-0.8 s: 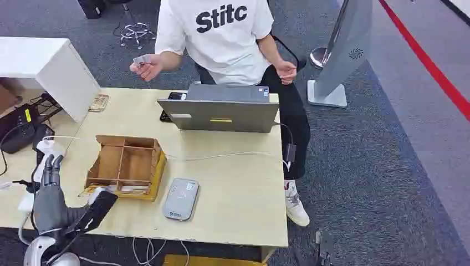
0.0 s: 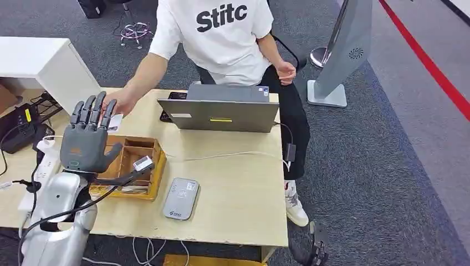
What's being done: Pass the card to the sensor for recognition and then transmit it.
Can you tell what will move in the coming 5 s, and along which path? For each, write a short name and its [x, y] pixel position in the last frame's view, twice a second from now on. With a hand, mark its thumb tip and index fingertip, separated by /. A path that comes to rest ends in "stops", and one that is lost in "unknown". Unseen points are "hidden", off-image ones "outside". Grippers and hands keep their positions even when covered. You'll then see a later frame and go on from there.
white card: [112, 122] [125, 133] [138, 145] [151, 157] hidden hidden [140, 137] [124, 132] [119, 117] [129, 102] [136, 104]
left robot hand: [120, 145]/[115, 100] [132, 151]/[128, 116] [144, 157]/[141, 133] [156, 163]/[154, 149] [178, 186]/[178, 174] [180, 180]/[180, 167] [159, 153]/[158, 141] [130, 137]/[127, 125] [126, 151]/[126, 127] [136, 178]/[141, 137] [133, 189]/[138, 149]
human hand on the left: [114, 113]/[101, 112] [107, 116]/[95, 115] [101, 119]/[90, 118] [94, 122]/[84, 120] [100, 129]/[87, 134] [103, 133]/[91, 138] [119, 123]/[104, 132] [120, 120]/[108, 124] [118, 112]/[109, 113] [125, 98]/[116, 102] [130, 101]/[124, 107]

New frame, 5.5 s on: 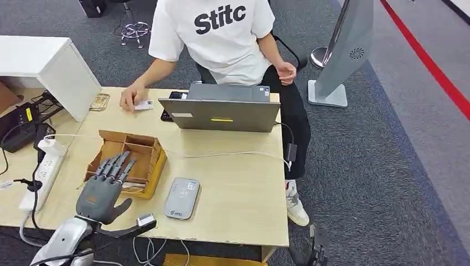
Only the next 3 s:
gold patterned card: [92, 184] [92, 184] [92, 184] hidden hidden hidden [110, 76]
left robot hand: [131, 200]/[134, 161] [136, 202]/[141, 165] [134, 190]/[134, 181] [122, 160]/[119, 150] [115, 140]/[108, 123] [118, 136]/[101, 103] [119, 134]/[97, 91]
right robot hand: [291, 247]/[312, 226] [291, 247]/[311, 224] [291, 247]/[311, 224] [289, 246]/[309, 223] [288, 245]/[307, 222] [287, 246]/[306, 220] [286, 247]/[305, 218]
human hand on the left: [136, 104]/[132, 112] [140, 105]/[134, 114] [140, 105]/[134, 114] [119, 106]/[112, 113] [106, 100]/[98, 108] [105, 83]/[98, 94] [104, 73]/[98, 85]

